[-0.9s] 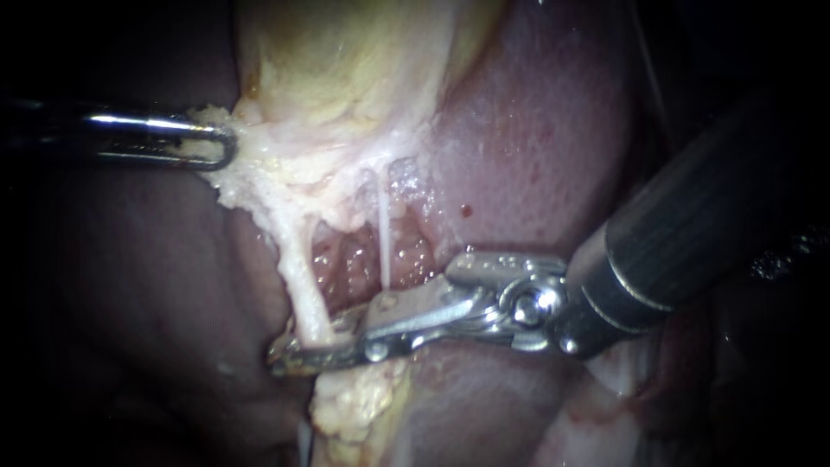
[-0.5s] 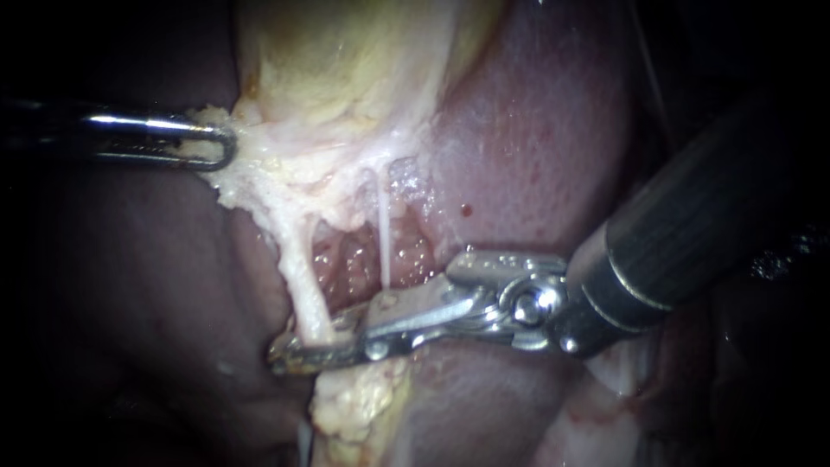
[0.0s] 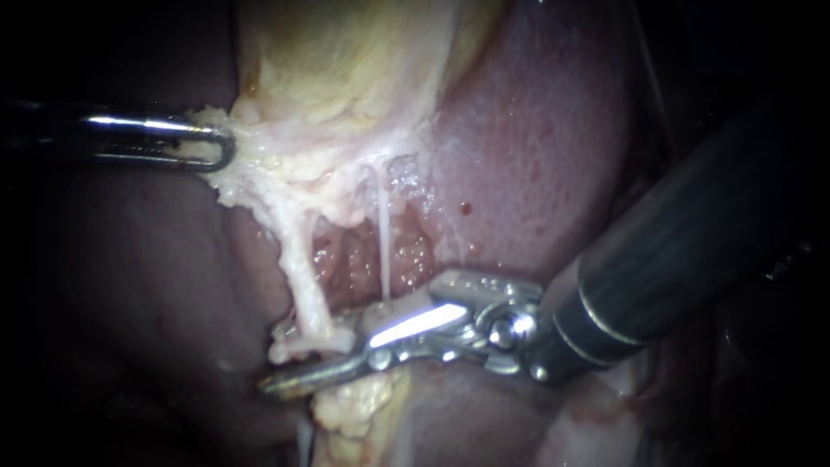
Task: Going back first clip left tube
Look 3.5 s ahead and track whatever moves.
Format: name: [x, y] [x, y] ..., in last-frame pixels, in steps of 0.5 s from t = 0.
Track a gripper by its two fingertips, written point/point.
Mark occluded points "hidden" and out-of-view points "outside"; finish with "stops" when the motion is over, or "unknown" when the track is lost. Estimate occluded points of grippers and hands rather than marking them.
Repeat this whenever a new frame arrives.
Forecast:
white surgical clip: [310, 346] [315, 304] [324, 311] [333, 318] [341, 322] [346, 324] [373, 333] [376, 335]
yellowish gallbladder with tubes: [353, 112] [351, 109] [351, 110] [350, 111] [354, 113] [359, 114] [389, 122] [392, 122]
left gripper: [233, 152]/[230, 143] [233, 152]/[230, 143] [233, 153]/[229, 144] [232, 154]/[228, 145] [238, 158]/[234, 148] [246, 163]/[243, 153] [311, 187]/[307, 176] [315, 188]/[311, 178]
right gripper: [272, 350]/[258, 385] [290, 280]/[281, 340] [349, 264]/[344, 330] [407, 248]/[407, 320] [454, 238]/[458, 316] [494, 233]/[501, 315] stops

